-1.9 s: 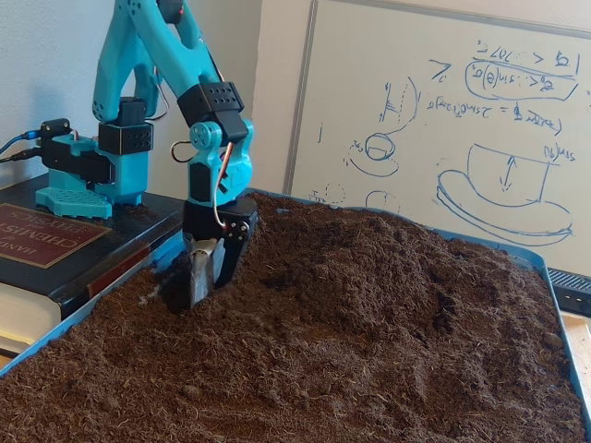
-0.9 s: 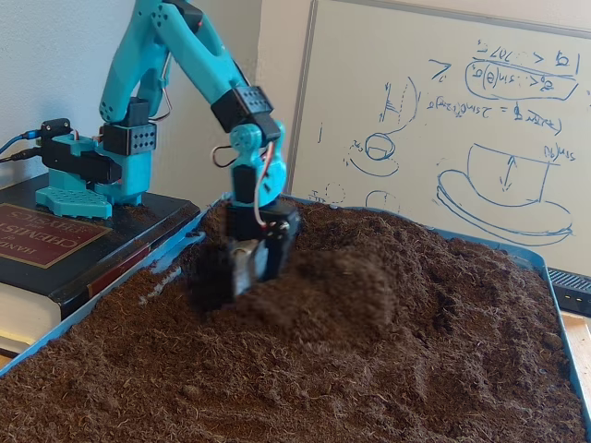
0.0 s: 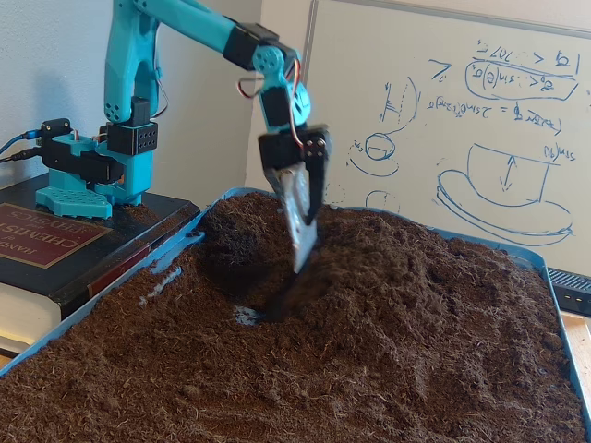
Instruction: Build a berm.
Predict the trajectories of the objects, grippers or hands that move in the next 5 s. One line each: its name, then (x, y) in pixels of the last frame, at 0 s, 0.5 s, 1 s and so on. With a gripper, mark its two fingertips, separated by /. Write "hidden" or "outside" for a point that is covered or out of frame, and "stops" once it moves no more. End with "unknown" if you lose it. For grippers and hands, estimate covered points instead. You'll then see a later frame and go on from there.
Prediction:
silver scoop blade: (298, 215) (215, 193) (183, 251) (191, 275) (211, 281) (260, 268) (287, 235) (243, 224) (224, 264) (270, 266) (295, 242)
black robot gripper: (308, 224)/(298, 226) (223, 203)/(214, 202) (191, 261)/(185, 258) (201, 290)/(193, 286) (224, 301)/(213, 296) (276, 284)/(264, 284) (305, 250)/(293, 252) (255, 236)/(245, 236) (234, 275)/(224, 272) (282, 276)/(271, 275) (311, 250)/(299, 252)

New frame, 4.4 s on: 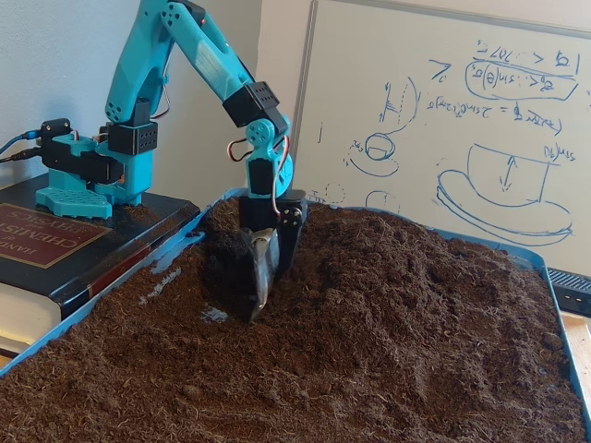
silver scoop blade: (265, 270) (290, 247) (315, 223) (310, 226) (299, 236) (291, 243) (297, 242) (355, 192) (419, 177) (467, 188) (442, 276)
black robot gripper: (276, 281)/(265, 280) (306, 255)/(293, 257) (335, 229)/(321, 234) (330, 232)/(316, 236) (316, 243)/(303, 245) (307, 251)/(294, 252) (314, 248)/(301, 250) (368, 197)/(358, 201) (433, 177)/(424, 184) (480, 185)/(472, 193) (455, 279)/(445, 283)

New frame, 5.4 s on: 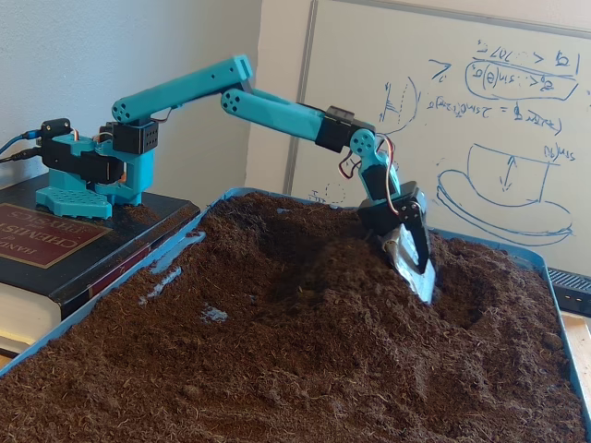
silver scoop blade: (409, 262) (396, 251) (405, 257) (419, 268) (433, 280) (428, 271) (424, 263) (417, 255) (402, 249) (387, 242) (379, 245)
black robot gripper: (422, 273)/(412, 275) (407, 265)/(397, 265) (415, 268)/(405, 269) (428, 274)/(419, 277) (440, 280)/(432, 284) (436, 272)/(428, 276) (432, 264)/(423, 268) (426, 258)/(416, 261) (411, 254)/(402, 257) (396, 250)/(387, 252) (389, 255)/(379, 256)

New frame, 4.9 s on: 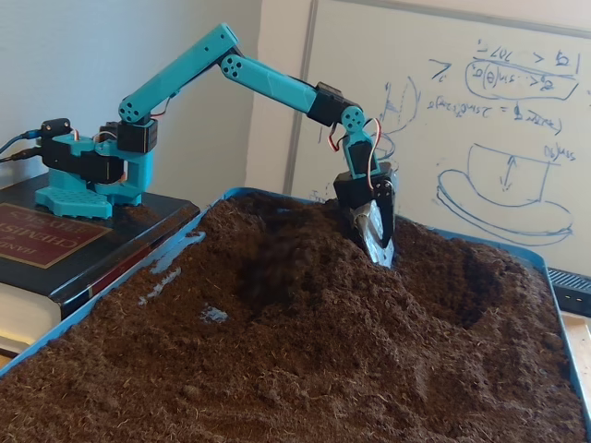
silver scoop blade: (375, 237) (395, 277) (415, 317) (431, 350) (414, 340) (389, 321) (370, 305) (370, 287) (371, 288) (372, 290) (378, 284)
black robot gripper: (384, 247)/(375, 248) (408, 285)/(398, 286) (431, 322)/(420, 324) (450, 353)/(439, 356) (431, 344)/(420, 346) (404, 327)/(394, 328) (385, 313)/(375, 314) (383, 293)/(373, 295) (382, 296)/(372, 296) (381, 299)/(372, 298) (385, 294)/(376, 292)

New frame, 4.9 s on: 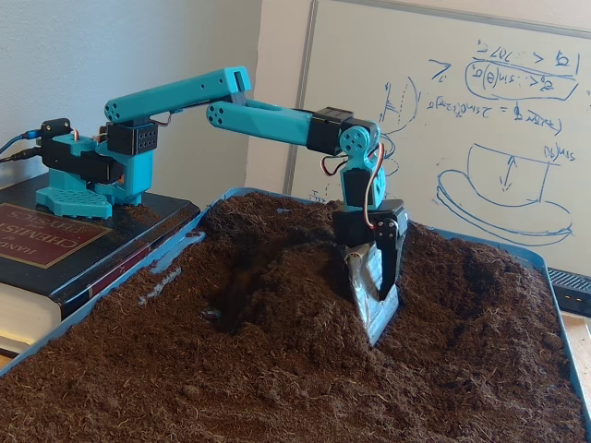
silver scoop blade: (373, 291) (395, 257) (423, 275) (419, 292) (383, 271) (400, 202) (333, 186) (287, 211) (240, 235) (257, 227) (273, 217)
black robot gripper: (380, 301)/(371, 299) (403, 265)/(394, 265) (433, 279)/(424, 282) (430, 298)/(421, 300) (392, 282)/(383, 281) (412, 209)/(402, 211) (338, 195)/(330, 194) (294, 218)/(285, 218) (250, 241)/(240, 242) (272, 239)/(261, 240) (289, 232)/(278, 233)

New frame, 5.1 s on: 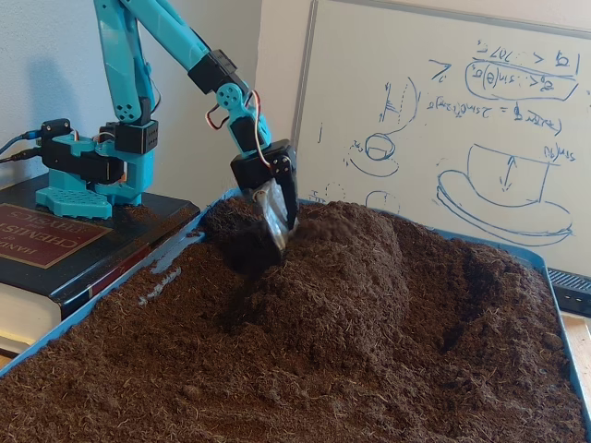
silver scoop blade: (275, 216) (298, 161) (287, 155) (243, 201) (229, 214) (216, 226) (247, 216) (288, 199) (280, 188) (242, 191) (184, 210)
black robot gripper: (291, 231)/(280, 232) (312, 165)/(303, 170) (298, 156)/(290, 161) (252, 207)/(243, 209) (239, 221)/(229, 222) (225, 235)/(215, 235) (257, 223)/(247, 224) (299, 204)/(290, 207) (289, 189)/(280, 193) (252, 195)/(243, 198) (194, 221)/(186, 219)

